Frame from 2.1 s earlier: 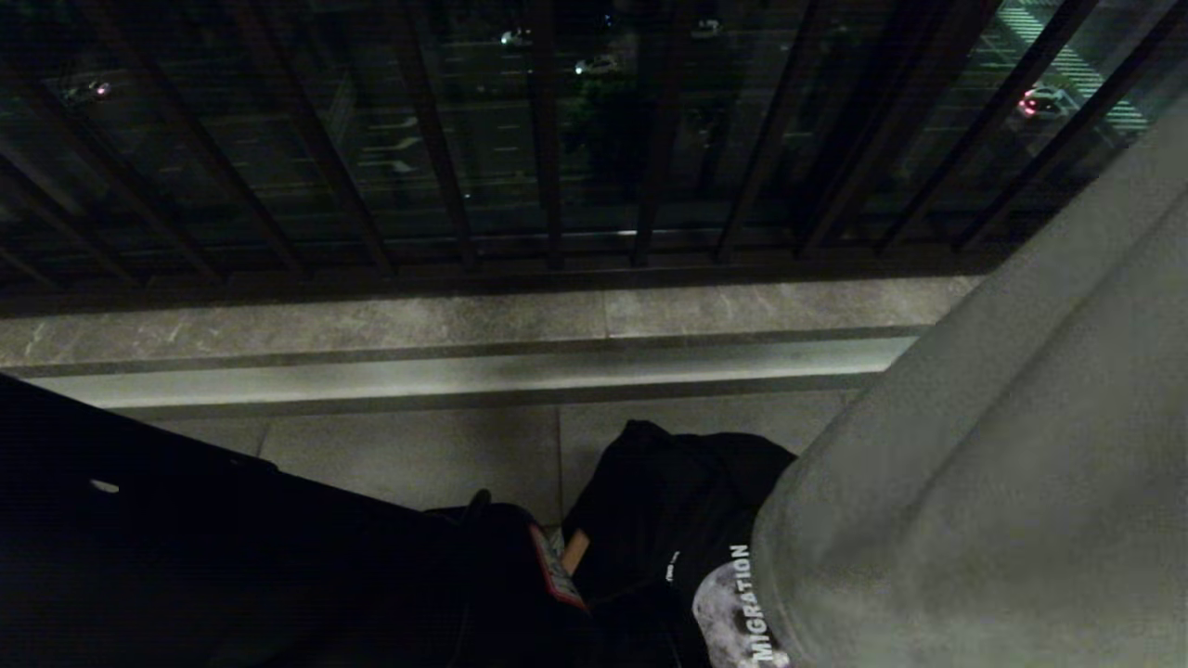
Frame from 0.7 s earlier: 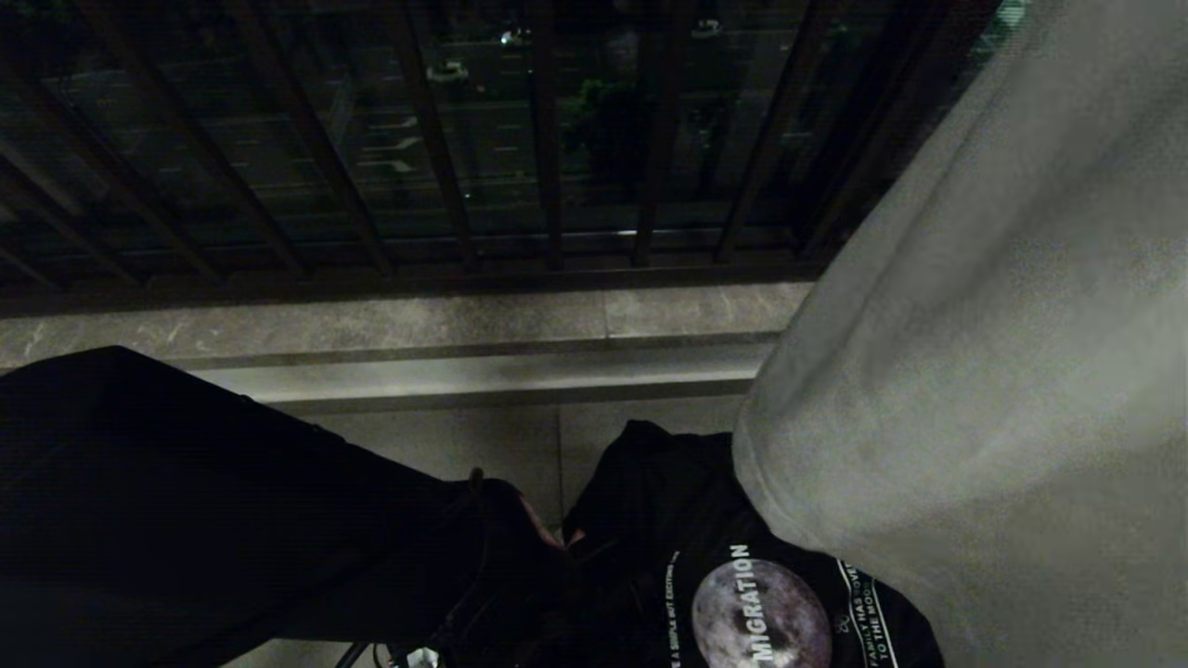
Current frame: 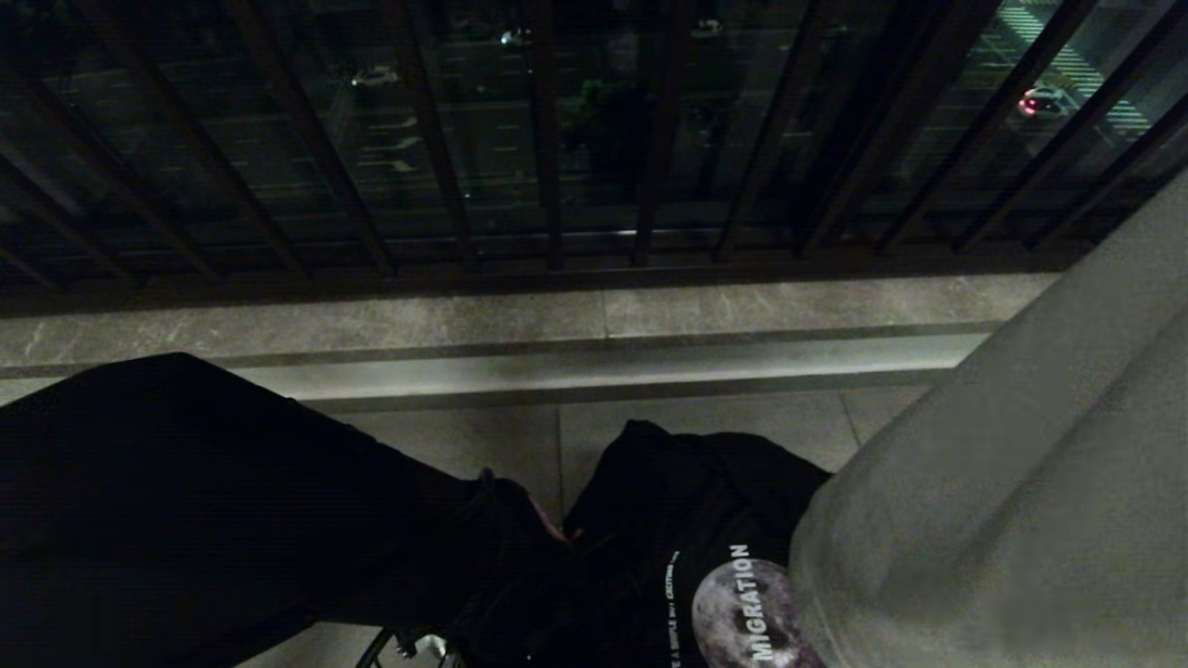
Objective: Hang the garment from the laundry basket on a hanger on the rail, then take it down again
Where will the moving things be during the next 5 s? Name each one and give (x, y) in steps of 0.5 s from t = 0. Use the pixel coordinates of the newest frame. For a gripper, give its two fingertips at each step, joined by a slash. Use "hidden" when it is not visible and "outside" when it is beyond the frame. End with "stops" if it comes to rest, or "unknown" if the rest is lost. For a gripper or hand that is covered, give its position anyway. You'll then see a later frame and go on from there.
left gripper: (590, 557)/(520, 620) (590, 557)/(523, 609) (587, 557)/(532, 597) (581, 556)/(543, 584) (577, 554)/(551, 573) (575, 554)/(556, 569) (574, 553)/(559, 566) stops

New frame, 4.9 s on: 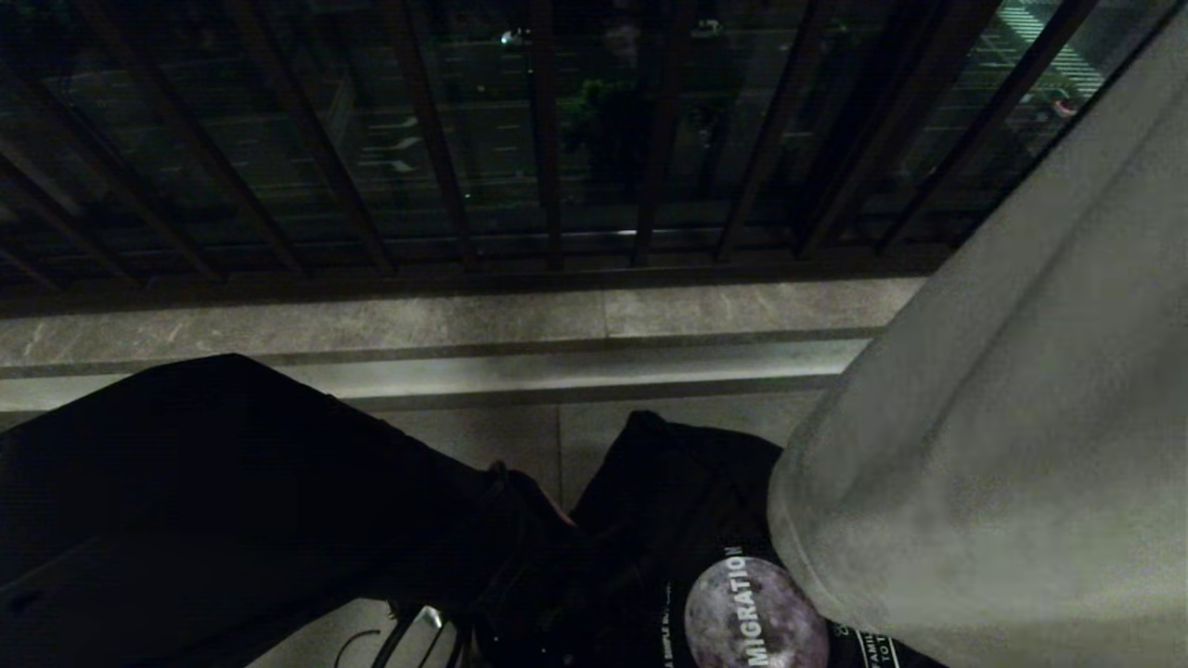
black moon-print shirt: (716, 573) (707, 570) (699, 566) (691, 559) (682, 552) (677, 554) (663, 554) (640, 552) (613, 550) (585, 548) (529, 542)
wooden hanger: hidden hidden hidden hidden (486, 579) (481, 579) (460, 568) (426, 554) (379, 545) (331, 536) (264, 520)
left gripper: (574, 546)/(559, 559) (570, 539)/(555, 552) (567, 529)/(552, 542) (561, 512)/(546, 525) (543, 495)/(528, 508) (537, 490)/(522, 503) (509, 494)/(495, 507) (467, 493)/(452, 506) (419, 481)/(405, 495) (372, 470)/(357, 483) (303, 449)/(288, 462)

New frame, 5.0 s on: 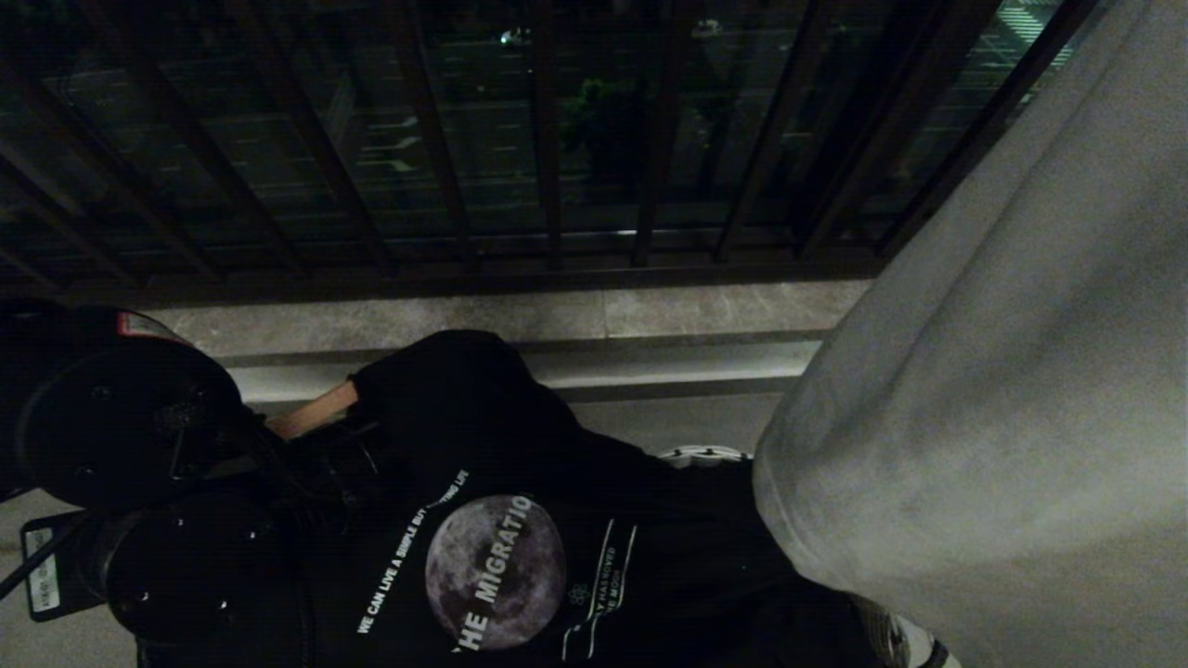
black moon-print shirt: (529, 542) (461, 534) (420, 531) (370, 528) (329, 520) (299, 506) (273, 488) (200, 474) (114, 433) (98, 424) (108, 431)
wooden hanger: (264, 520) (163, 509) (105, 491) (43, 473) hidden hidden hidden hidden hidden hidden hidden
left gripper: (303, 449)/(288, 462) (192, 429)/(177, 442) (117, 402)/(102, 415) (53, 382)/(38, 395) outside outside outside outside outside outside outside

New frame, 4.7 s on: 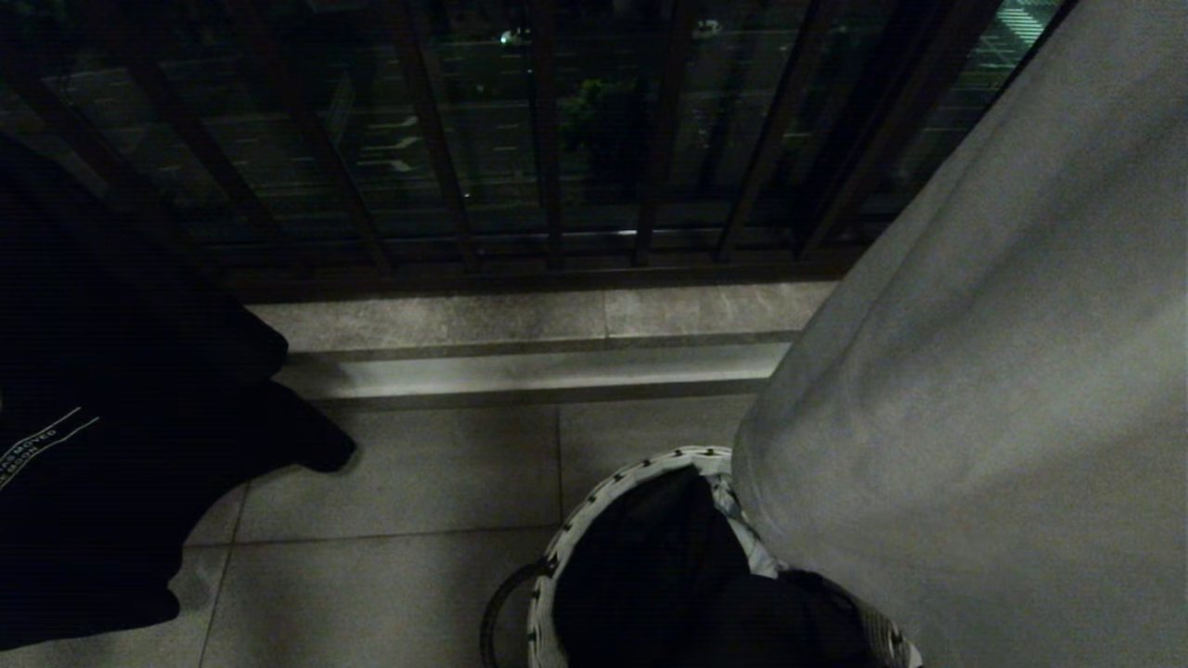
black moon-print shirt: (97, 423) (114, 435) (106, 427) (102, 423) (109, 428) (112, 428) (108, 427) (109, 442) (111, 468) (98, 481) (89, 486)

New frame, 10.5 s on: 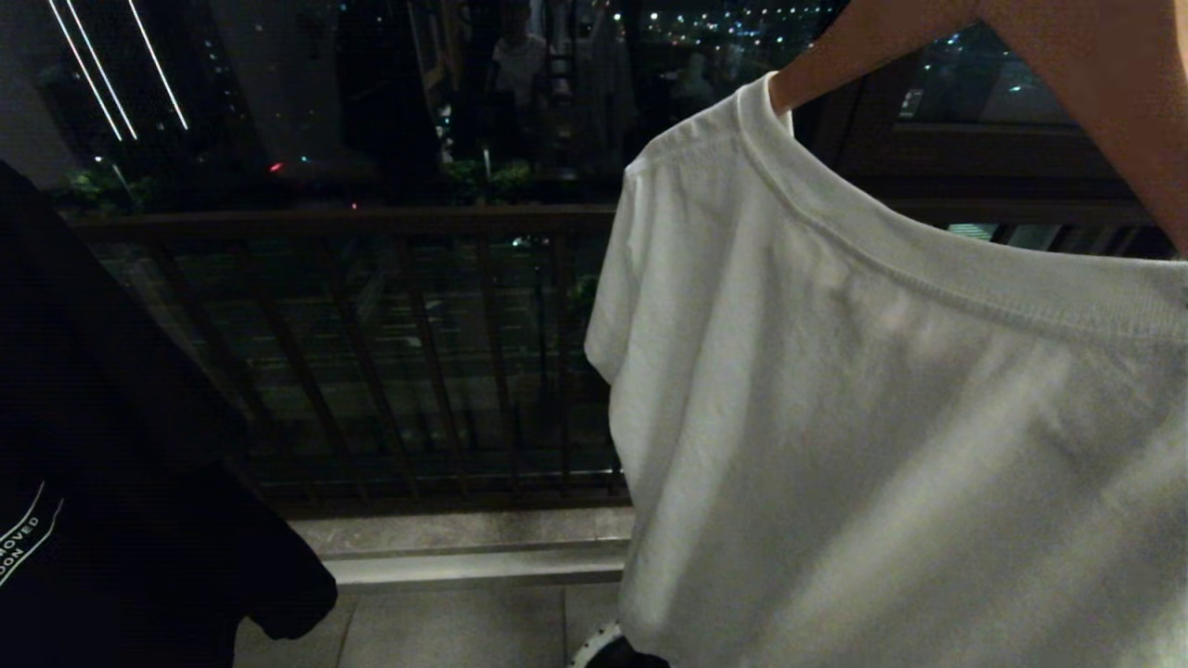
black moon-print shirt: (71, 482) (97, 445) (114, 418) (121, 404) (121, 397) (121, 390) (130, 379) (125, 370) (115, 360) (126, 353) (126, 353)

